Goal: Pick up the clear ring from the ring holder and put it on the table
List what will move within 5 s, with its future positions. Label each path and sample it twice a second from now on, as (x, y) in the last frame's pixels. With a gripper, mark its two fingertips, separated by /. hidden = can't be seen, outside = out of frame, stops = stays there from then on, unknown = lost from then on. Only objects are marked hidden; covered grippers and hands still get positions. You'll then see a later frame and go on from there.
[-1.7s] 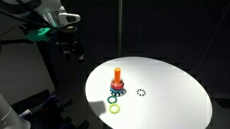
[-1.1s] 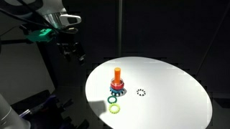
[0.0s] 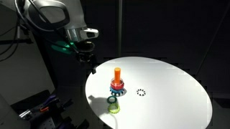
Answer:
gripper: (93, 74)/(84, 69) (102, 76)/(94, 71) (109, 79)/(102, 73) (110, 80)/(103, 73) (109, 82)/(103, 75) (112, 83)/(107, 76) (115, 85)/(110, 78) (117, 86)/(112, 78) (118, 86)/(112, 79) (118, 86)/(113, 79) (120, 86)/(114, 79)

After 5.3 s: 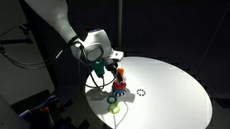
clear ring: (120, 79) (122, 72) (117, 68) (112, 63) (108, 64) (106, 70) (105, 77) (105, 84) (104, 85) (103, 86) (102, 87)
gripper: (121, 84)/(116, 78) (123, 78)/(118, 71) (122, 71)/(117, 65) (115, 66)/(109, 60) (109, 68)/(103, 62) (108, 76)/(103, 70) (109, 83)/(104, 77) (110, 88)/(105, 81) stops

